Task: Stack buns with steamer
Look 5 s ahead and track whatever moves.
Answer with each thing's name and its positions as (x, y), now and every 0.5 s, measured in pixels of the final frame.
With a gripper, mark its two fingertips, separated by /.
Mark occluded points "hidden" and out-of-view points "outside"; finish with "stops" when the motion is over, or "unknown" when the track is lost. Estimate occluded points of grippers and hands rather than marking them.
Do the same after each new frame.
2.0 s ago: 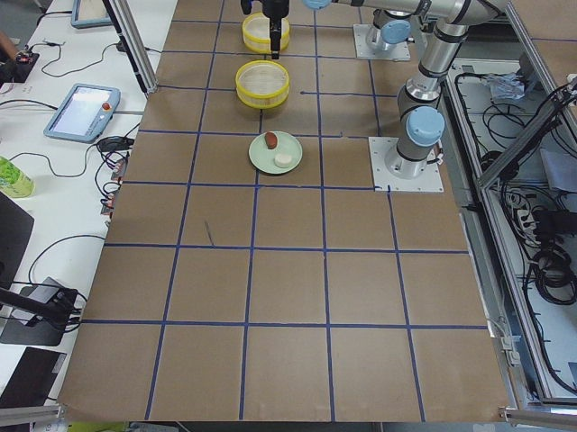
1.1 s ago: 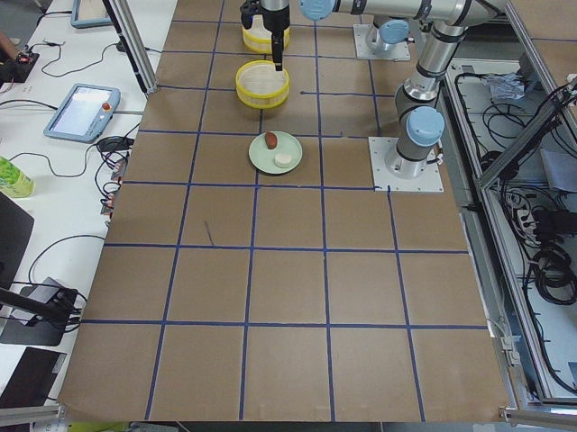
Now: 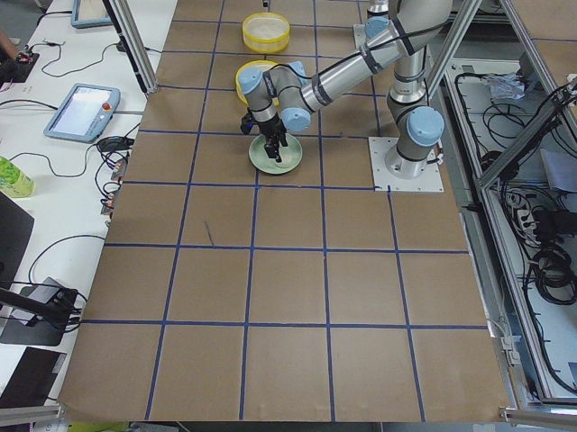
white bun: (283, 159) (276, 144) (269, 129) (267, 114) (265, 99) (263, 86) hidden hidden hidden hidden hidden
yellow steamer basket: (266, 33) (266, 33) (266, 33) (265, 29) (265, 24) (264, 22) (261, 40) (257, 58) (258, 62) stops
right gripper: (279, 162)/(285, 147) (273, 146)/(277, 136) (268, 131)/(270, 125) (266, 115)/(268, 109) (265, 100)/(266, 94) (264, 90)/(265, 84) (267, 117)/(270, 108) (271, 144)/(274, 132) stops
left gripper: (266, 7)/(266, 2) (267, 12)/(267, 7) (269, 17)/(269, 12) (267, 13)/(267, 8) (266, 9)/(266, 4) (265, 8)/(265, 3) (265, 26)/(265, 21) (265, 43)/(265, 39) (266, 47)/(266, 43) stops

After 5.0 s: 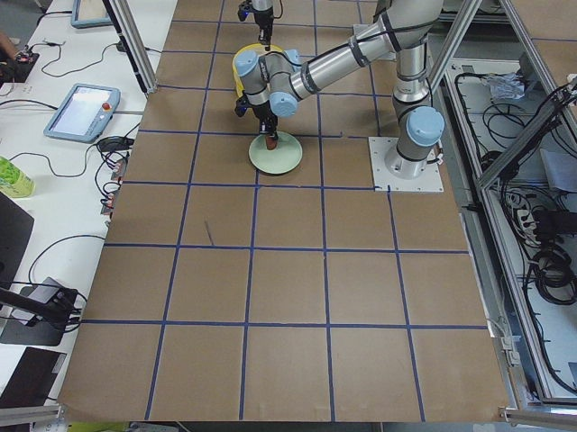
brown bun: (270, 141) (271, 141) (271, 141) (271, 141) (271, 141) (271, 141) (271, 141) (272, 141) (271, 133) (269, 121) hidden
right gripper: (273, 142)/(274, 136) (269, 138)/(270, 132) (266, 135)/(267, 130) (268, 136)/(270, 131) (270, 137)/(272, 131) (267, 138)/(273, 130) (263, 140)/(275, 127) (270, 142)/(274, 133) (271, 135)/(273, 128) (268, 123)/(270, 117) (262, 89)/(264, 83)
left gripper: (268, 50)/(268, 46) (268, 49)/(268, 45) (267, 47)/(267, 43) (266, 43)/(266, 38) (264, 39)/(264, 34) outside outside outside outside outside outside

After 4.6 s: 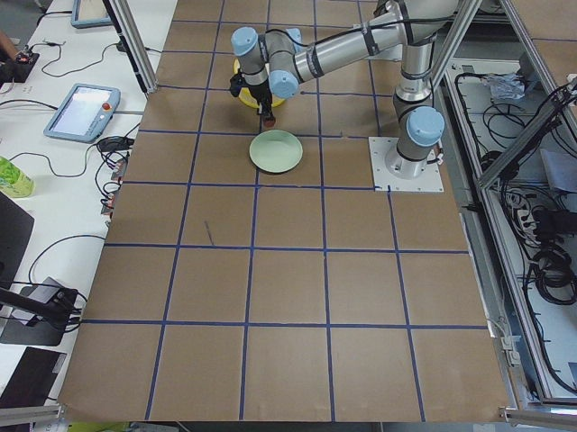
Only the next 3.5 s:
brown bun: (269, 120) hidden hidden hidden (252, 59) stops
right gripper: (268, 121)/(270, 115) (261, 83)/(263, 77) (260, 54)/(262, 49) (271, 48)/(274, 43) (279, 48)/(282, 42) (279, 60)/(279, 53) (275, 60)/(275, 54) (271, 61)/(271, 56)

